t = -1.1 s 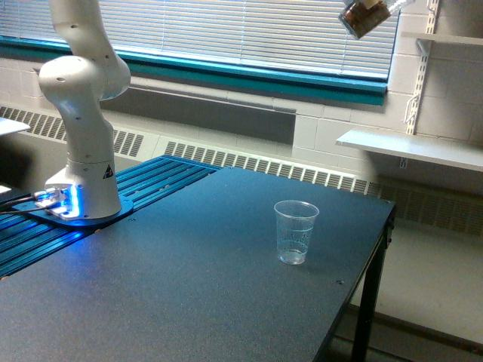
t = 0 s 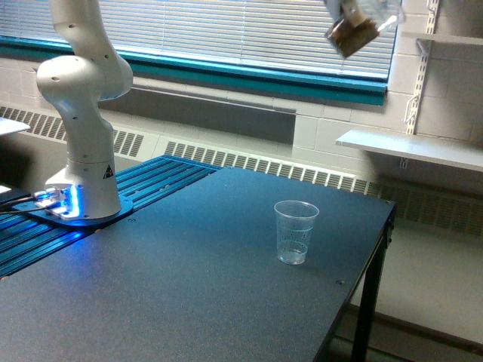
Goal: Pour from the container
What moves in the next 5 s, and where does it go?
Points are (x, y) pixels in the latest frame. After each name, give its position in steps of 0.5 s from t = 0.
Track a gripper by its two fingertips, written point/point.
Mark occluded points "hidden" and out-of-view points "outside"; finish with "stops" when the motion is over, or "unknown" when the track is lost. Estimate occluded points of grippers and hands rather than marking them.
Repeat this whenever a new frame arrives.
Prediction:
clear glass container: (363, 23) (340, 51) (317, 80) (292, 109) (280, 124) (271, 136) (262, 146) (256, 154) (257, 155) (259, 155) (261, 155)
brown almonds: (352, 37) (329, 66) (305, 94) (280, 122) (267, 136) (258, 147) (250, 157) (246, 163) (248, 164) (252, 164) (255, 164)
gripper: (362, 30)/(361, 31) (338, 61)/(338, 62) (311, 92)/(310, 93) (286, 120)/(286, 120) (273, 135)/(273, 135) (265, 145)/(265, 145) (257, 154)/(257, 154) (252, 160)/(252, 160) (252, 162)/(252, 162) (256, 161)/(256, 162) (258, 160)/(257, 161)

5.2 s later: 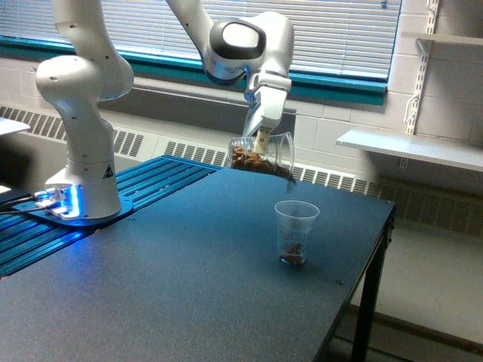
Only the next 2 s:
clear glass container: (262, 155) (262, 151) (263, 148) (264, 144) (269, 138)
brown almonds: (257, 164) (270, 195) (284, 226) (294, 250) (295, 248)
gripper: (258, 159)/(257, 159) (256, 158)/(255, 158) (257, 153)/(256, 154) (259, 147)/(258, 148) (263, 141)/(262, 142)

